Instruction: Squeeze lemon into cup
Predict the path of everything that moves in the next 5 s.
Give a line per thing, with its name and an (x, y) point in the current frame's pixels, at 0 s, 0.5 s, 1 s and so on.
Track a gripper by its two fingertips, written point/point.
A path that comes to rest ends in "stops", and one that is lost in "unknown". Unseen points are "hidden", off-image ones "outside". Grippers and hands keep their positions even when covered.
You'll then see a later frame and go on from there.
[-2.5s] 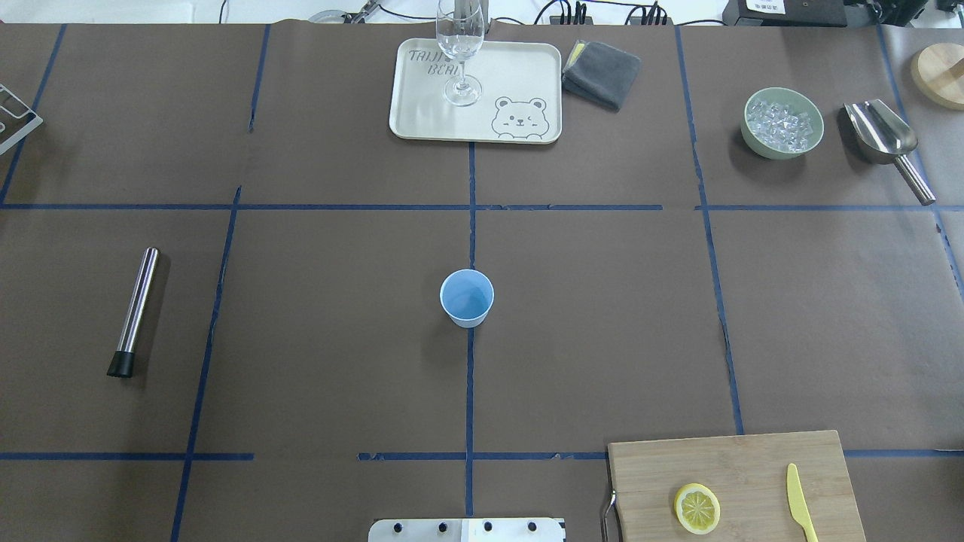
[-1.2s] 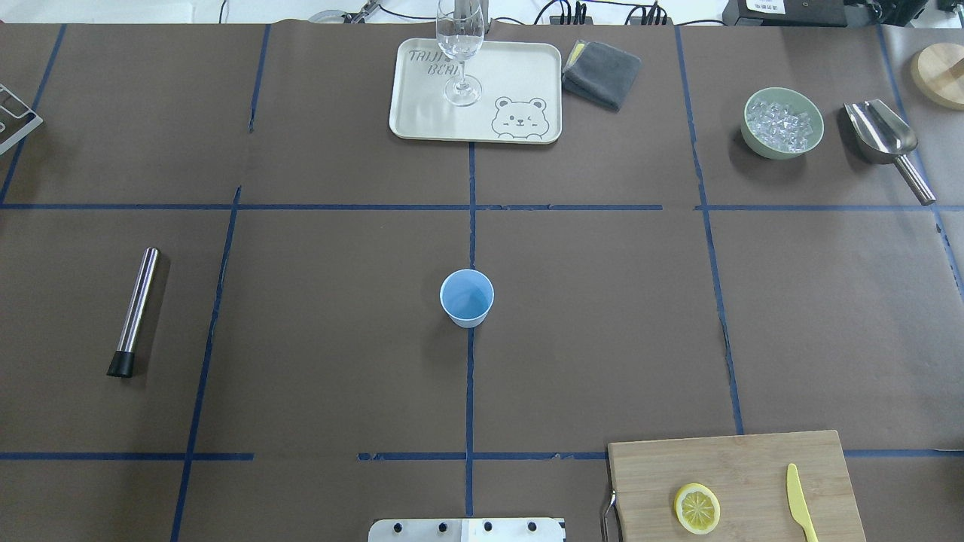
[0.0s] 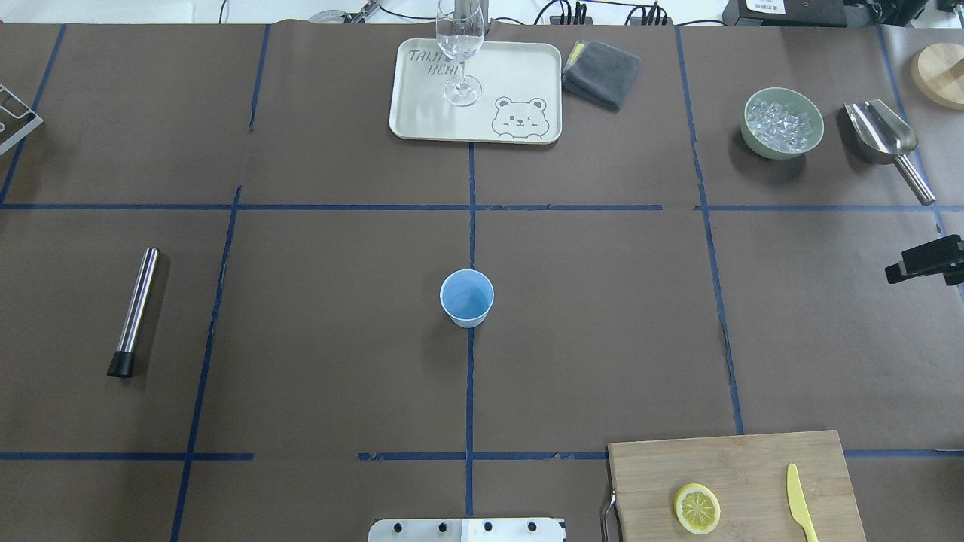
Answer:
robot's right gripper: (893, 277)/(947, 278) (809, 312)/(866, 319) (729, 373)/(789, 385) (686, 431)/(747, 441) (668, 454)/(731, 463) (660, 472)/(724, 479) (664, 482)/(728, 489) (665, 491)/(728, 497) (666, 505)/(727, 511) (670, 507)/(722, 512) (675, 505)/(719, 510)

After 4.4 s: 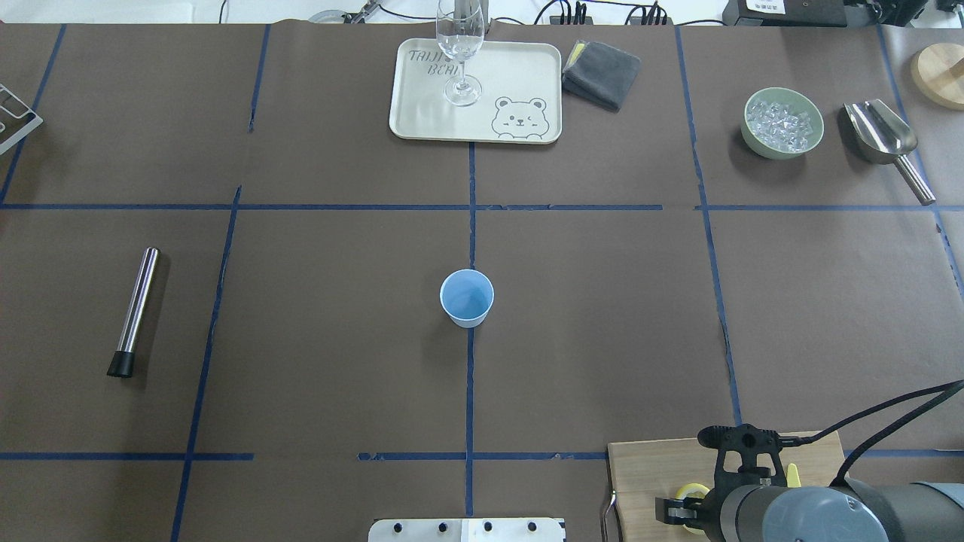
lemon slice: (697, 509) (697, 509) (699, 506) (701, 504) (699, 496) (680, 462) (618, 413) (546, 346) (484, 298) (465, 289) (466, 292)
robot's right gripper: (669, 508)/(724, 513) (674, 506)/(720, 510) (676, 504)/(719, 508) (686, 504)/(729, 509) (684, 496)/(727, 502) (658, 462)/(701, 471) (598, 411)/(640, 423) (527, 339)/(567, 354) (467, 289)/(507, 306) (443, 279)/(481, 296) (445, 279)/(483, 297)

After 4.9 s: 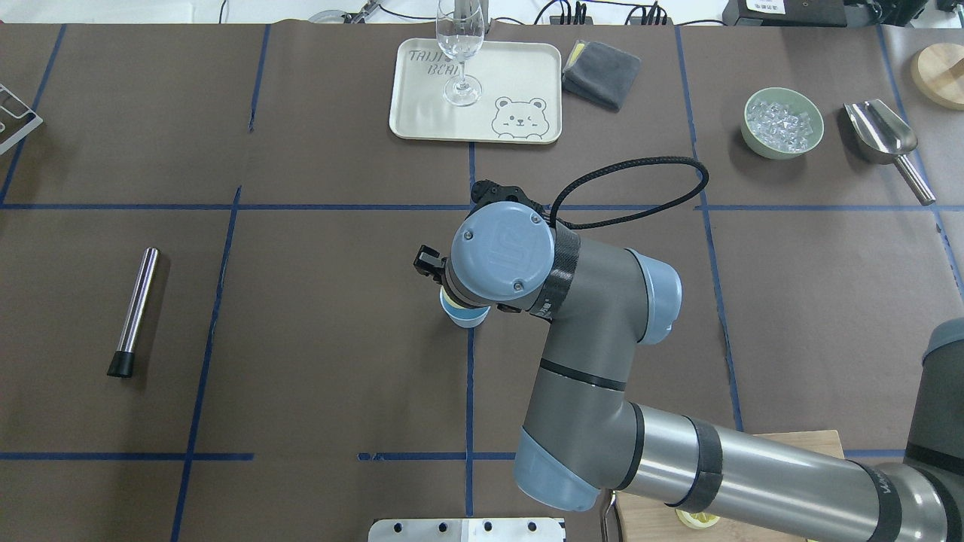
steel muddler with black tip: (134, 313) (134, 313) (134, 313) (134, 313) (134, 313) (134, 313) (134, 313) (135, 312) (159, 293) (235, 256) (345, 215)
robot's left gripper: outside outside outside outside (30, 227)/(81, 231) (104, 258)/(154, 260) (128, 276)/(173, 279) (146, 281)/(161, 282) (160, 264)/(176, 266) (239, 213)/(255, 217) (358, 169)/(376, 176)
robot's right gripper: (445, 279)/(482, 296) (446, 280)/(487, 298) (443, 276)/(495, 299) (517, 253)/(576, 275) (650, 233)/(711, 244) (737, 230)/(798, 235) (760, 231)/(820, 235) (761, 232)/(822, 236) (767, 226)/(827, 231) (781, 218)/(841, 225) (799, 218)/(860, 225)

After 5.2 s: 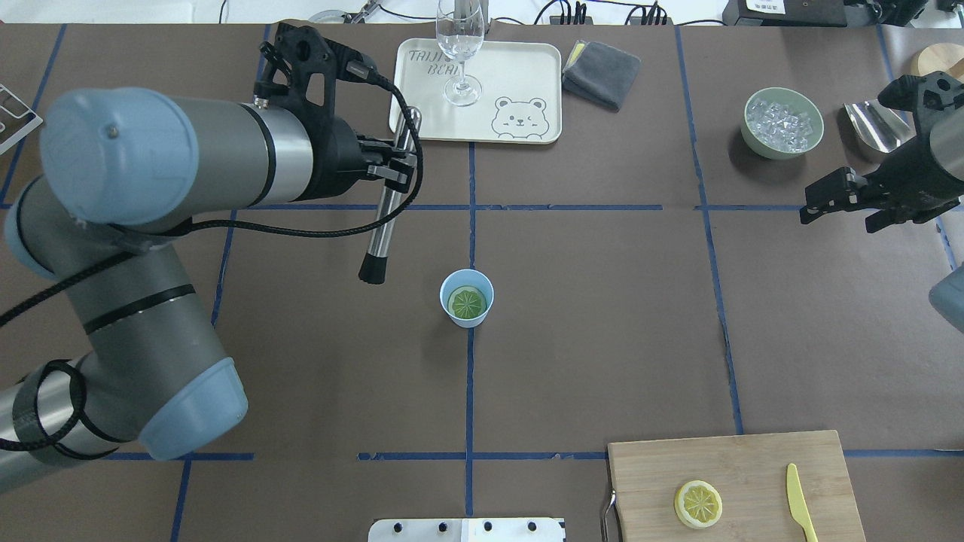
steel muddler with black tip: (390, 197) (451, 188) (456, 205) (463, 221) (466, 235) (469, 250) (469, 255) (469, 257) (453, 221) (435, 180) (376, 168)
robot's left gripper: (401, 148)/(420, 157) (452, 152)/(472, 159) (450, 165)/(470, 172) (458, 189)/(478, 196) (466, 211)/(484, 219) (466, 221)/(484, 229) (465, 223)/(482, 231) (463, 225)/(481, 233) (479, 209)/(498, 218) (477, 145)/(498, 157) (383, 117)/(401, 128)

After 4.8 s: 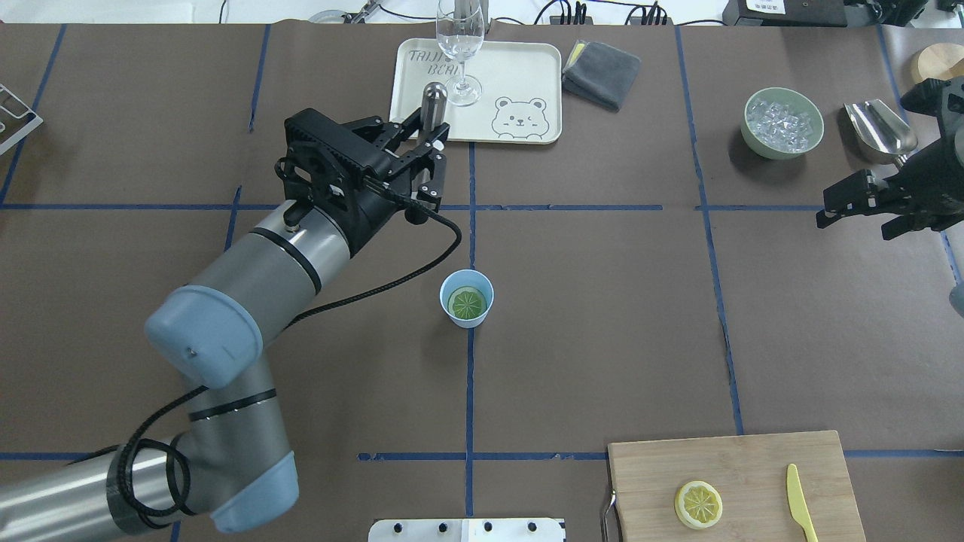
steel muddler with black tip: (425, 155) (301, 188) (178, 221) (102, 285) (92, 310) (109, 326) (116, 329) stops
robot's left gripper: (423, 117)/(443, 129) (316, 122)/(332, 132) (187, 170)/(204, 174) (101, 259)/(119, 260) (94, 276)/(113, 277) (119, 294)/(137, 296) (124, 294)/(142, 296) (125, 294)/(142, 296) (115, 292)/(151, 296) (60, 226)/(119, 237) outside
robot's right gripper: (820, 223)/(881, 234) (822, 224)/(884, 234) (823, 224)/(884, 234) (823, 225)/(885, 233) (823, 224)/(884, 233) (822, 224)/(884, 232) (822, 224)/(883, 232) (822, 224)/(883, 232) (822, 224)/(883, 232) (856, 221)/(917, 226) outside

